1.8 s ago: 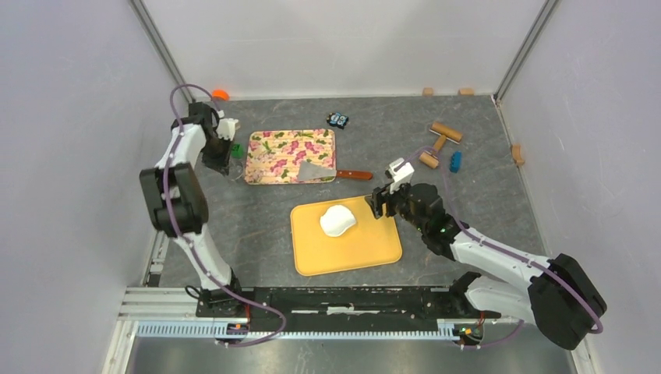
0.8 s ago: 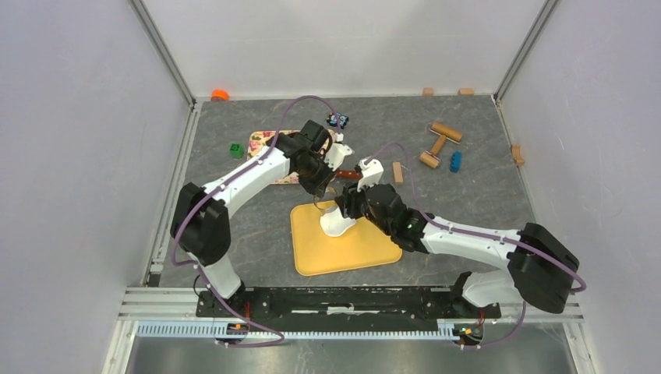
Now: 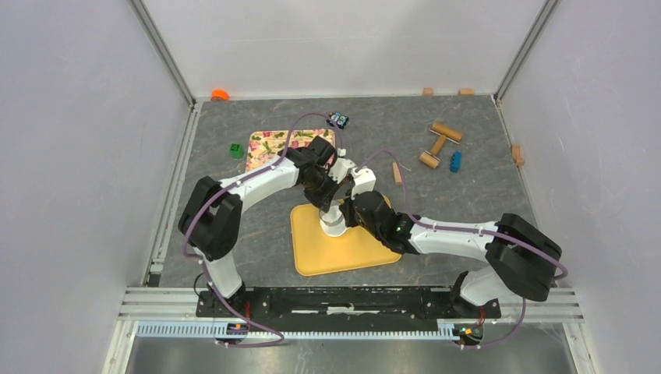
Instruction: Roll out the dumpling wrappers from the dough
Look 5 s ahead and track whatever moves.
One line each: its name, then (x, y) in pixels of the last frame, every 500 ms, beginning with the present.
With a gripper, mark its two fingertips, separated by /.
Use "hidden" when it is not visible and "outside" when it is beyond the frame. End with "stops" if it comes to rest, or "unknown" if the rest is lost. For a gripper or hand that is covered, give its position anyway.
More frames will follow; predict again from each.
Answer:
white dough: (336, 221) (337, 224) (338, 226) (338, 226) (338, 228) (338, 231) (336, 234) (334, 235) stops
metal ring cutter: (332, 217) (336, 221) (337, 223) (337, 224) (338, 226) (338, 228) (336, 231) stops
robot's left gripper: (328, 210)/(328, 210) (332, 217)/(332, 217) (334, 220)/(334, 220) (334, 220)/(334, 220) (334, 217)/(339, 223) (337, 212)/(340, 215) (332, 223)/(332, 223) (334, 226)/(334, 226) (329, 219)/(329, 219) (325, 223)/(325, 223) (333, 225)/(333, 225)
robot's right gripper: (342, 205)/(342, 205) (347, 211)/(347, 211) (350, 216)/(350, 216) (350, 218)/(350, 218) (352, 218)/(352, 218) (350, 219)/(350, 219) (345, 221)/(345, 221) (349, 227)/(349, 227) (345, 225)/(345, 225) (339, 221)/(339, 221) (348, 230)/(348, 230)

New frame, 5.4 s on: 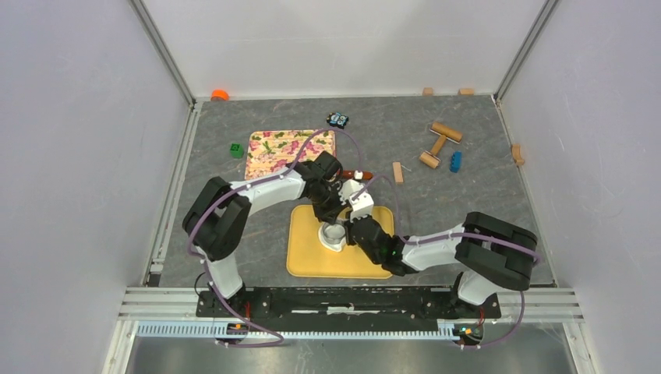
white dough: (333, 237) (336, 240) (331, 230) (328, 218) (327, 216) (327, 217) (326, 217) (327, 220) (328, 225) (330, 231) (327, 233)
metal ring cutter: (334, 232) (337, 237) (332, 227) (328, 216) (327, 214) (326, 214) (325, 215) (327, 217) (329, 222) (331, 228) (328, 229)
robot's left gripper: (333, 224)/(333, 224) (341, 228)/(341, 228) (331, 218)/(331, 218) (323, 207)/(323, 207) (323, 205)/(323, 205) (319, 198)/(321, 200) (317, 208)/(319, 209) (320, 208)/(320, 208) (321, 213)/(321, 213) (328, 218)/(328, 218) (319, 219)/(319, 219)
robot's right gripper: (346, 222)/(346, 222) (354, 228)/(354, 228) (345, 215)/(349, 213) (346, 214)/(356, 210) (337, 214)/(345, 210) (333, 210)/(339, 207) (335, 208)/(337, 206) (335, 207)/(335, 207) (336, 204)/(336, 204) (341, 219)/(341, 219) (332, 215)/(332, 215)

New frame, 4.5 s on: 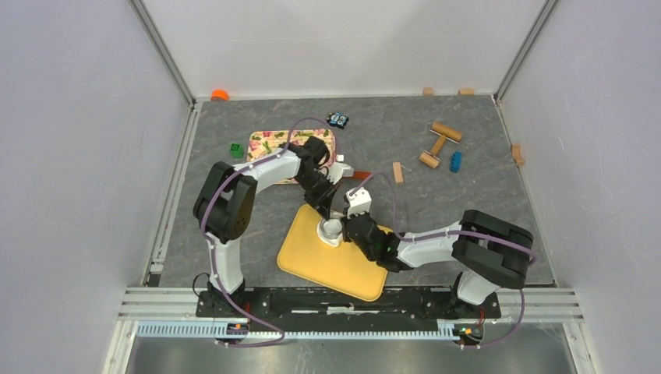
yellow cutting board: (336, 252) (332, 252) (323, 252) (329, 257) (331, 261) (321, 258) (314, 254) (320, 253) (332, 249) stops
white dough: (330, 231) (326, 233) (317, 231) (322, 237) (325, 241) (315, 237) (309, 229) (315, 229) (320, 240) (323, 244) (324, 244)
metal ring cutter: (332, 228) (327, 229) (317, 228) (322, 234) (325, 238) (315, 234) (309, 226) (313, 226) (318, 236) (321, 241) (323, 241)
robot's left gripper: (327, 218)/(327, 218) (319, 219)/(319, 219) (320, 222)/(320, 222) (325, 229)/(325, 229) (305, 223)/(305, 223) (315, 224)/(315, 224) (306, 219)/(306, 219) (306, 216)/(306, 216) (314, 231)/(314, 231) (317, 230)/(317, 230) (320, 230)/(320, 230)
robot's right gripper: (341, 219)/(341, 219) (333, 215)/(333, 215) (332, 217)/(332, 217) (340, 225)/(340, 225) (317, 219)/(317, 219) (329, 222)/(329, 222) (326, 219)/(331, 215) (356, 243)/(361, 239) (362, 225)/(366, 223) (360, 204)/(366, 201) (343, 220)/(353, 214)

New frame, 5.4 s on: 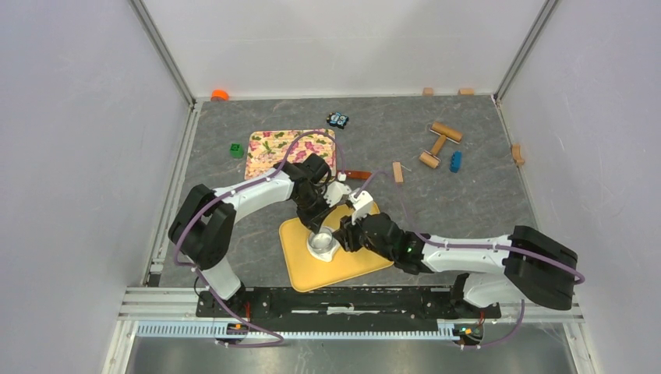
white dough: (323, 245) (322, 244) (322, 245) (321, 245) (318, 248) (317, 252) (319, 257) (318, 256) (322, 259) (327, 256) (319, 245)
metal ring cutter: (322, 242) (322, 242) (322, 243) (321, 243) (317, 246) (316, 249) (318, 254) (317, 254) (321, 256) (326, 253) (318, 242)
robot's left gripper: (318, 232)/(318, 232) (317, 231)/(317, 231) (319, 232)/(319, 232) (318, 233)/(318, 233) (312, 231)/(314, 234) (309, 239)/(309, 239) (312, 245)/(312, 245) (311, 244)/(311, 244) (312, 244)/(312, 244) (326, 239)/(326, 239) (314, 233)/(314, 233)
robot's right gripper: (333, 233)/(339, 228) (332, 240)/(337, 236) (328, 234)/(333, 230) (331, 234)/(331, 234) (327, 233)/(327, 233) (324, 236)/(324, 236) (328, 246)/(328, 246) (323, 239)/(323, 239) (323, 237)/(323, 237) (337, 242)/(337, 242) (324, 226)/(324, 226)

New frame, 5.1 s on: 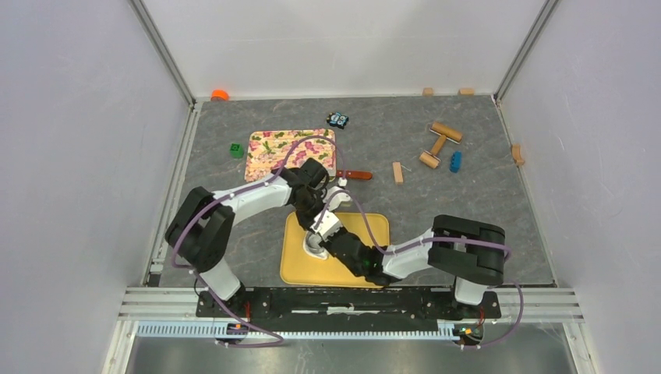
yellow cutting board: (335, 250) (343, 253) (342, 252) (339, 253) (330, 252) (319, 248) (330, 251) (321, 249) stops
white dough: (318, 244) (325, 248) (326, 247) (336, 251) (336, 248) (323, 241) (339, 244) (336, 239) (328, 233) (320, 229) (315, 227)
metal ring cutter: (317, 241) (324, 246) (325, 244) (335, 248) (336, 245) (323, 238) (338, 241) (335, 236) (327, 231) (318, 227) (313, 225)
robot's left gripper: (316, 232)/(316, 232) (323, 237)/(323, 237) (327, 233)/(327, 233) (315, 233)/(315, 233) (341, 235)/(341, 235) (320, 225)/(320, 225) (334, 226)/(334, 226) (315, 221)/(315, 221) (332, 225)/(332, 225) (310, 214)/(310, 214) (310, 216)/(310, 216)
robot's right gripper: (326, 228)/(326, 228) (335, 230)/(335, 230) (336, 235)/(336, 235) (325, 232)/(325, 232) (353, 235)/(353, 235) (332, 226)/(332, 226) (344, 228)/(344, 228) (349, 233)/(349, 233) (373, 231)/(373, 231) (369, 225)/(369, 225) (344, 180)/(368, 175)

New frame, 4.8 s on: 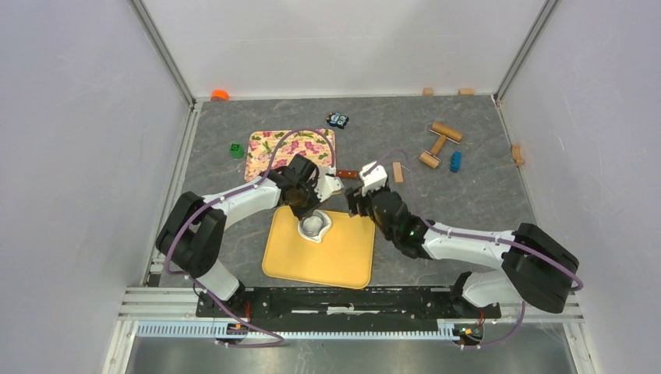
metal scraper with wooden handle: (335, 173) (335, 173) (335, 172) (335, 170) (335, 165) (335, 163) (335, 163) (335, 163) (335, 163) (347, 174) (360, 186)
robot's right gripper: (346, 192)/(367, 182) (344, 178)/(365, 183) (353, 170)/(364, 182) (352, 162)/(357, 172) (351, 158)/(353, 164) (357, 160)/(357, 160) (352, 152)/(372, 152) (349, 147)/(358, 123) (348, 168)/(350, 144) (362, 185)/(363, 178) (378, 193)/(380, 186)

